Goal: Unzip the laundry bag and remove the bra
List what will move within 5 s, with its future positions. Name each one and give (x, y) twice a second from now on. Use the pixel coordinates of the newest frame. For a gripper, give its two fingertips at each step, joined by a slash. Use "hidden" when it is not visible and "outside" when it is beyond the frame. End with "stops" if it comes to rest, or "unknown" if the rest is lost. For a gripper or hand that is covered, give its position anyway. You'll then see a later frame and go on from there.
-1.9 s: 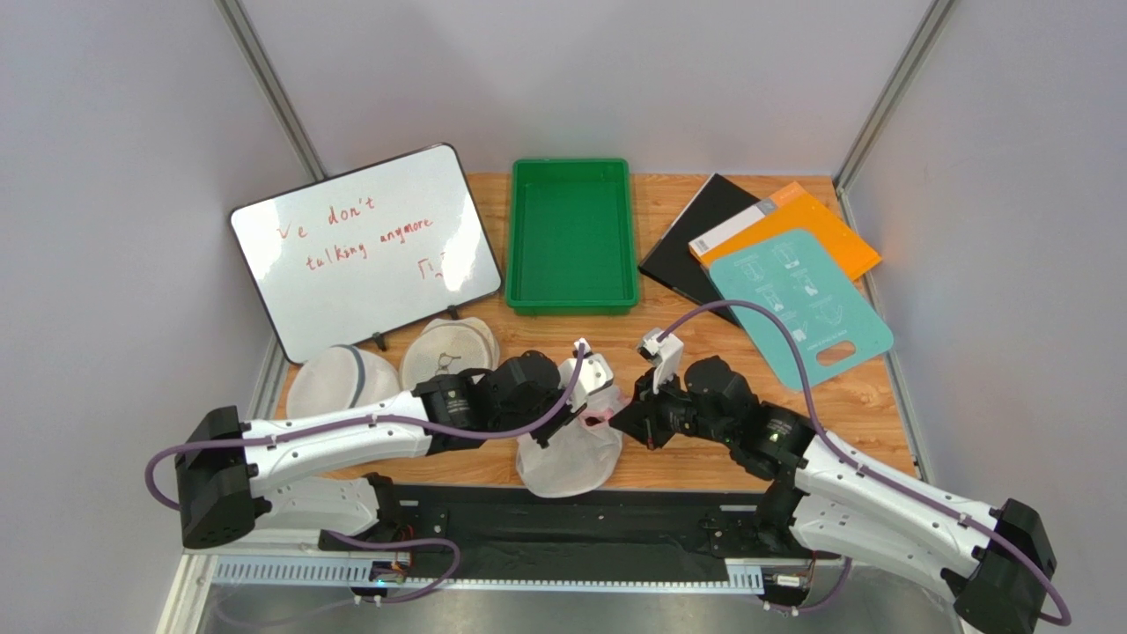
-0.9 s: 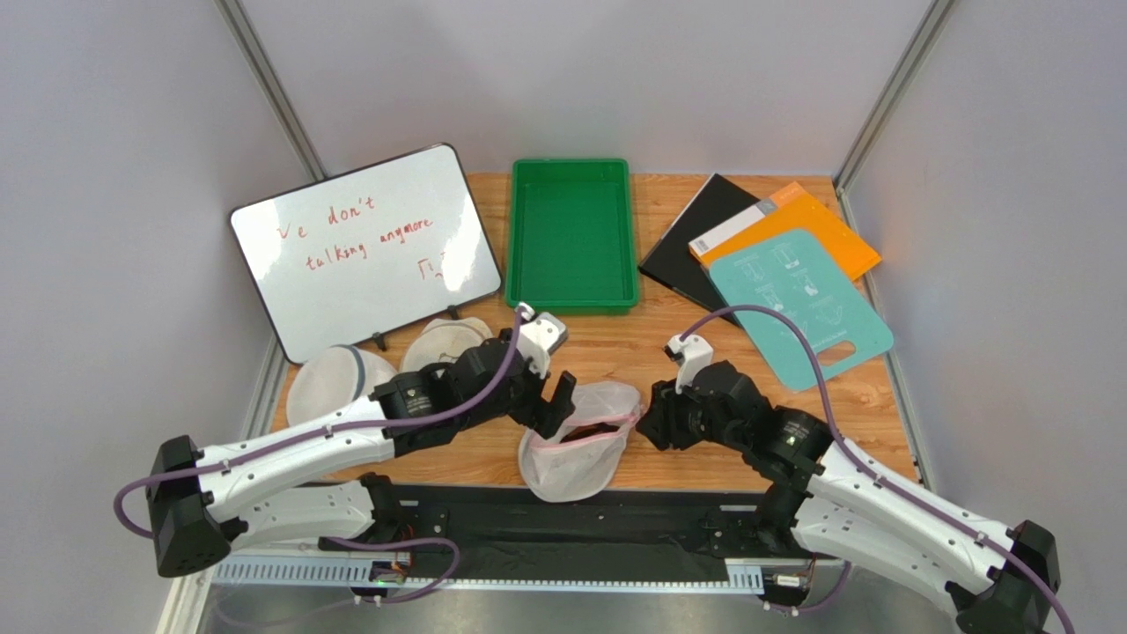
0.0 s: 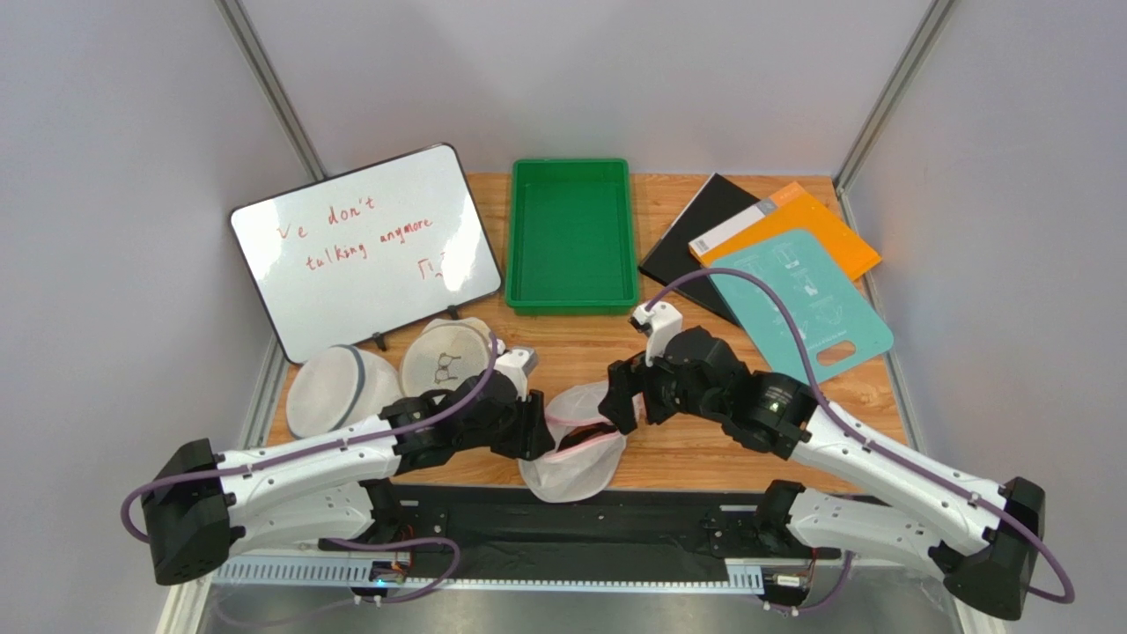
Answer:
white mesh laundry bag with pink trim: (576, 440) (571, 446) (570, 447) (573, 445) (585, 378) (595, 373) (616, 398) (626, 407) stops
orange bra with black straps: (579, 440) hidden hidden (576, 439) (586, 378) (585, 378) (586, 393) stops
robot's left gripper: (534, 437)/(554, 443) (539, 446)/(539, 446) (536, 440)/(536, 440) (533, 433)/(533, 433) (555, 354)/(555, 354) (529, 400)/(529, 400) (532, 392)/(532, 392) (539, 389)/(539, 389) stops
robot's right gripper: (601, 409)/(639, 386) (560, 444)/(590, 408) (555, 429)/(584, 394) (583, 386)/(583, 386) (628, 309)/(628, 309) (665, 336)/(665, 336) (690, 349)/(722, 357) (604, 365)/(626, 358) (571, 388)/(586, 380) (580, 388)/(596, 383) (588, 393)/(623, 382)

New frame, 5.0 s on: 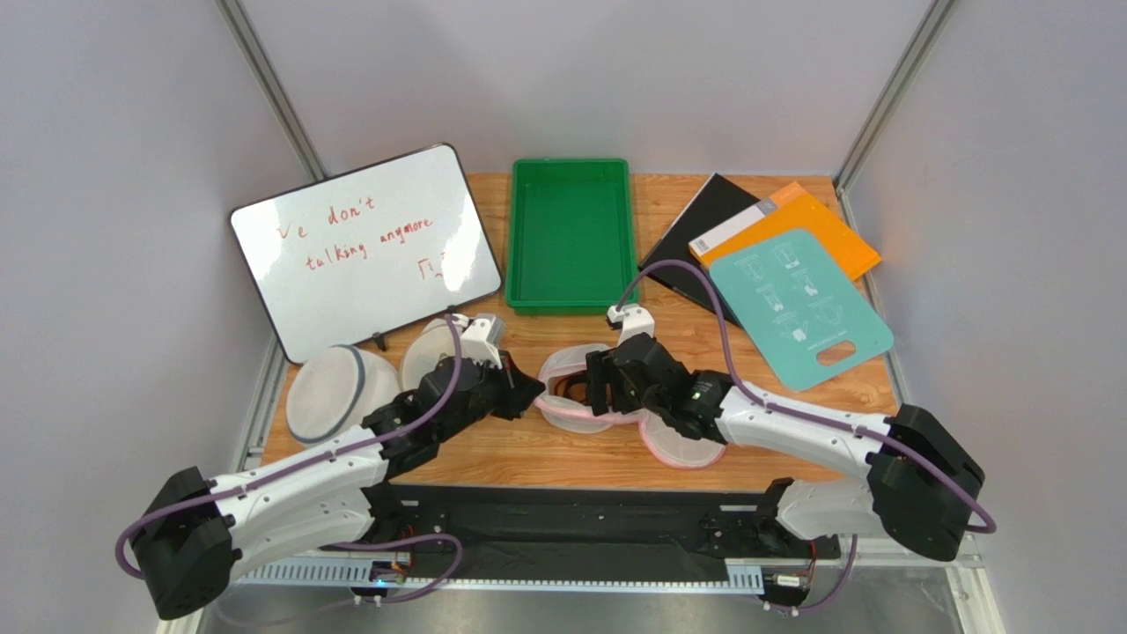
white mesh laundry bag with pink trim: (627, 407) (630, 407) (630, 408) (627, 407) (625, 413) (625, 432) (625, 426) (616, 416) (628, 421) (644, 430) (639, 430)
orange bra with black straps: (588, 394) (588, 394) (588, 394) (584, 395) (584, 398) (588, 405) (589, 406) (587, 400) (593, 392) (613, 372) (611, 278)
robot's right gripper: (587, 393)/(623, 382) (592, 404)/(631, 393) (591, 406)/(623, 398) (596, 376)/(596, 376) (597, 370)/(597, 370) (605, 348)/(605, 348) (603, 334)/(603, 334) (605, 306)/(605, 306) (606, 291)/(606, 291) (598, 267)/(598, 267) (621, 158)/(621, 158)

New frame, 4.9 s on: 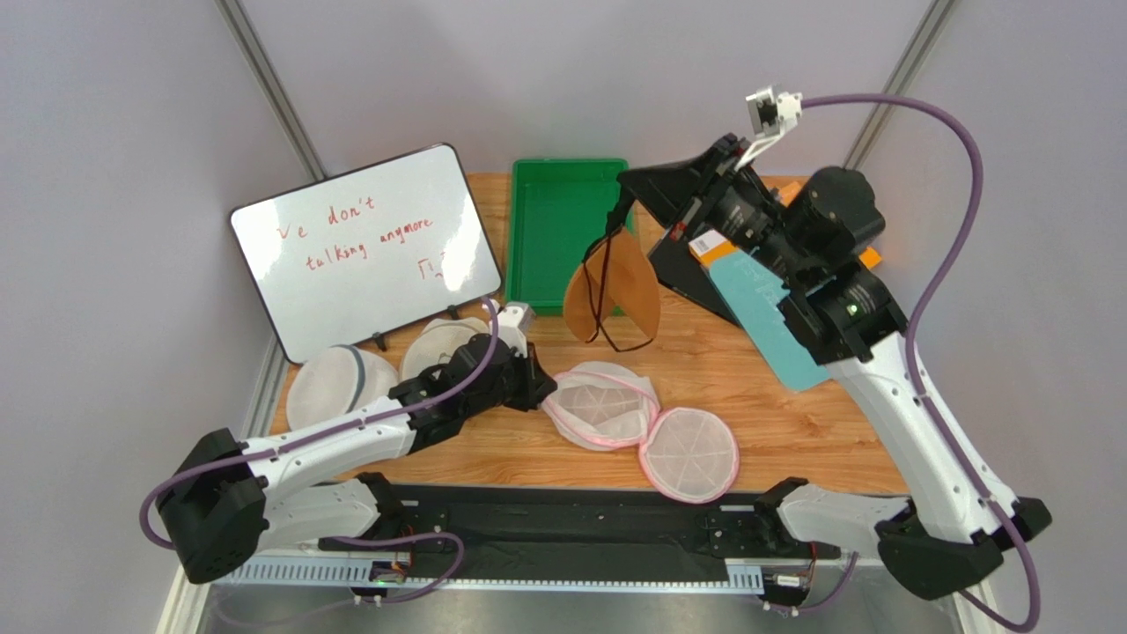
white mesh laundry bag with pink trim: (639, 430) (637, 430) (636, 430) (636, 430) (627, 423) (624, 420) (622, 419) (622, 419) (623, 409) (626, 383) (627, 363)
orange bra with black straps: (611, 285) (598, 239) (566, 215) stops
robot's left gripper: (555, 384)/(555, 384) (551, 389)/(551, 389) (550, 390)/(550, 390) (548, 389)/(548, 389) (545, 368)/(545, 368) (539, 366)/(539, 366) (538, 366)/(538, 366) (537, 368)/(537, 368) (535, 375)/(535, 375) (548, 381)/(548, 381) (581, 379)/(581, 379)
robot's right gripper: (625, 171)/(625, 171) (583, 123)/(583, 123) (563, 134)/(609, 134) (588, 179)/(635, 175) (652, 339)/(700, 340) (687, 406)/(734, 422) (701, 442)/(738, 464) (704, 453)/(734, 471) (712, 449)/(713, 450) (718, 378)/(718, 378) (704, 345)/(704, 345)

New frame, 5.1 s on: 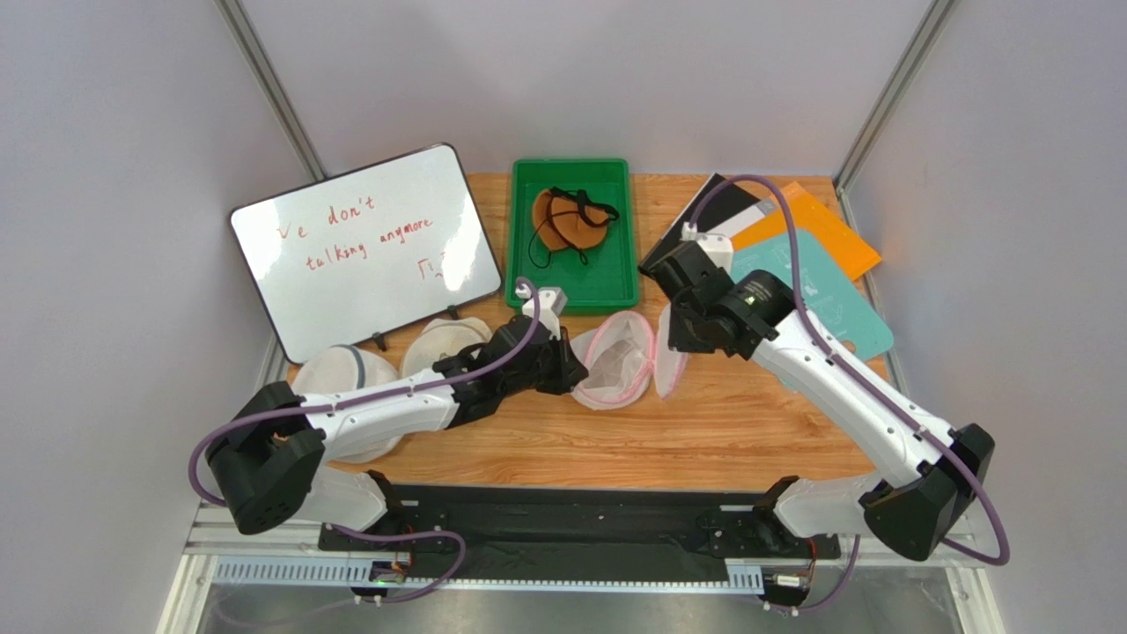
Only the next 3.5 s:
white mesh laundry bag with pink trim: (627, 358) (606, 363) (604, 370) (596, 368) stops
robot's left gripper: (587, 372)/(587, 372) (588, 368)/(588, 368) (574, 382)/(574, 382) (549, 374)/(575, 376) (513, 371)/(557, 375) (445, 322)/(491, 317) (410, 335)/(459, 329) (399, 344)/(449, 339)
robot's right gripper: (687, 338)/(687, 338) (623, 336)/(627, 335) (591, 336)/(614, 329) (587, 332)/(621, 323) (624, 334)/(660, 330) (692, 334)/(729, 342) (726, 325)/(765, 336) (728, 324)/(767, 335)

